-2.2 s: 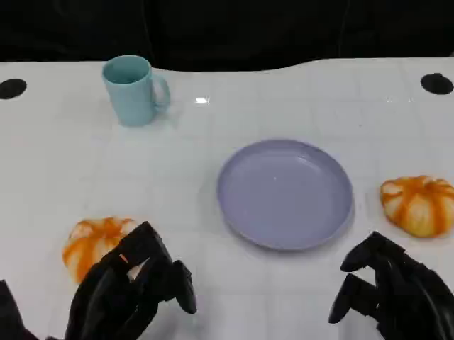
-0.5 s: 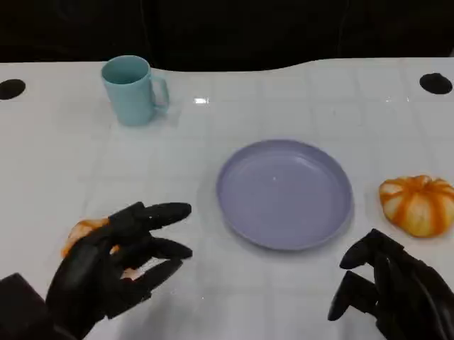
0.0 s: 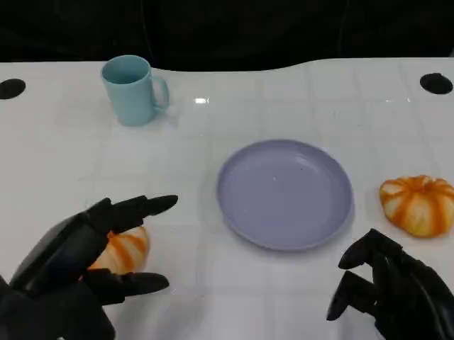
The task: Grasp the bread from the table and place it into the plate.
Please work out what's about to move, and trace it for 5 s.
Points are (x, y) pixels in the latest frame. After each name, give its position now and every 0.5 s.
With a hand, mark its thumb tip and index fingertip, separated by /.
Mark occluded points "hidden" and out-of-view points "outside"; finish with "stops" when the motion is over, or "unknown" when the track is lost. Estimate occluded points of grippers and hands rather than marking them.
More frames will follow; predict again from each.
orange striped bread roll: (106, 251) (106, 251) (106, 251) (106, 251) (108, 247) (111, 243) (126, 217) (146, 195) (178, 181) (223, 166) (262, 154)
hand on the left: (168, 283)/(177, 199) (145, 286)/(161, 199) (128, 283)/(149, 204) (118, 273)/(140, 219) (115, 265)/(139, 223) (112, 261)/(138, 226) (125, 243)/(150, 211) (144, 222)/(167, 190) (173, 208)/(198, 177) (215, 193)/(243, 161) (252, 182)/(282, 150)

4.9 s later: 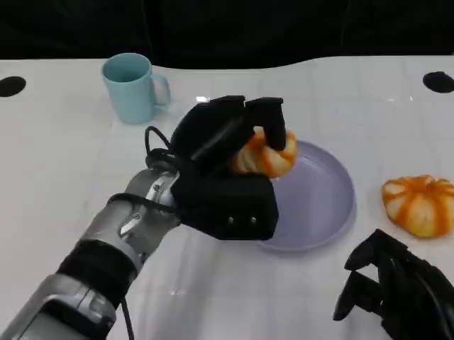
orange striped bread roll: (259, 153) (276, 158) (279, 167) (277, 181) (275, 196) stops
hand on the left: (249, 181)/(279, 149) (265, 184)/(297, 153) (270, 190)/(310, 146) (278, 192)/(310, 133) (286, 193)/(307, 118) (271, 202)/(289, 149) (256, 211)/(270, 180) (234, 225)/(244, 216) (207, 243)/(213, 254) (196, 253)/(201, 262) (186, 262)/(190, 270)

